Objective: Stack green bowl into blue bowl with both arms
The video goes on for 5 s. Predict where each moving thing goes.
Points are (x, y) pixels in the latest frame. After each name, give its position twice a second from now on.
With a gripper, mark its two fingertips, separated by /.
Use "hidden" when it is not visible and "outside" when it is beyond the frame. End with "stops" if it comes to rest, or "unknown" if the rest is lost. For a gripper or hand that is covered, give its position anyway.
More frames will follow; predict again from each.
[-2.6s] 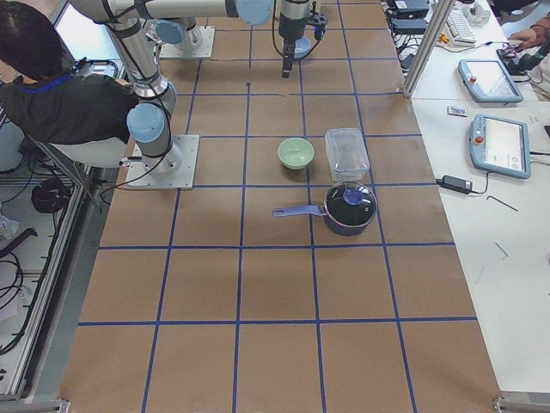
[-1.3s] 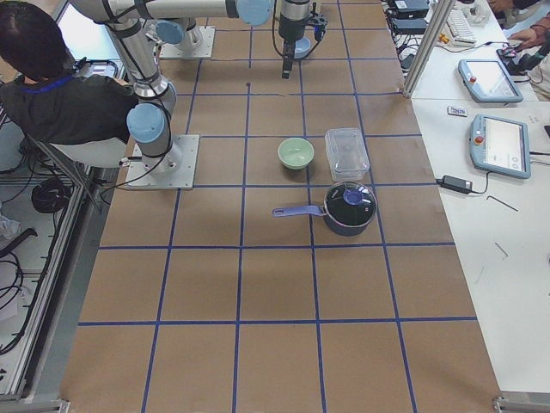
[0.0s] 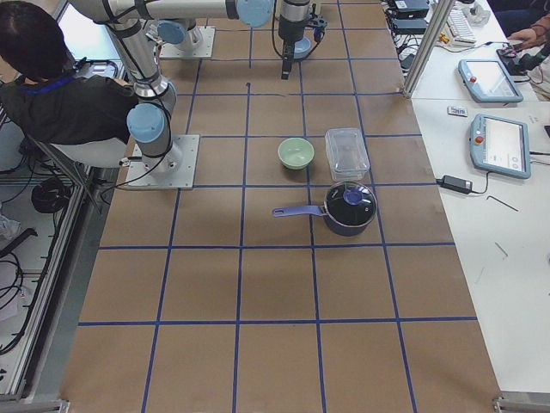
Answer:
green bowl: (296, 153) (296, 153) (296, 153) (296, 153) (296, 153) (296, 153) (296, 153) (296, 153) (297, 155) (303, 152) (305, 140)
robot's left gripper: outside (299, 21)/(301, 33) (304, 44)/(305, 56) (298, 51)/(299, 57) (297, 54)/(297, 55) (303, 59)/(303, 60) (308, 78)/(308, 79) (308, 91)/(308, 91) (307, 88)/(309, 92) (307, 52)/(311, 65) (295, 7)/(297, 20)
robot's right gripper: (286, 62)/(285, 79) (286, 64)/(285, 80) (290, 76)/(288, 92) (297, 99)/(297, 115) (297, 120)/(297, 137) (298, 133)/(298, 150) (297, 135)/(297, 152) (295, 140)/(295, 156) (296, 147)/(296, 151) (302, 141)/(303, 142) (303, 131)/(303, 132)

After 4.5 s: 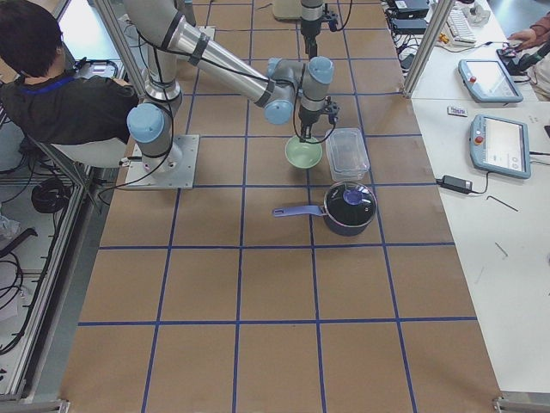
green bowl: (303, 152) (305, 140) (310, 115) (316, 87) (318, 74) (315, 75) (312, 76) (311, 78) (310, 81) stops
robot's left gripper: (308, 54)/(311, 67) (295, 9)/(298, 21) outside/(284, 8) outside stops
robot's right gripper: (302, 142)/(303, 143) (303, 131)/(303, 132) (312, 103)/(312, 104) (317, 78)/(317, 79) (318, 67)/(318, 68) (316, 69)/(316, 70) (313, 70)/(313, 71) (312, 70)/(312, 72) (317, 62)/(316, 71) (332, 60)/(331, 73) (335, 66)/(336, 82)

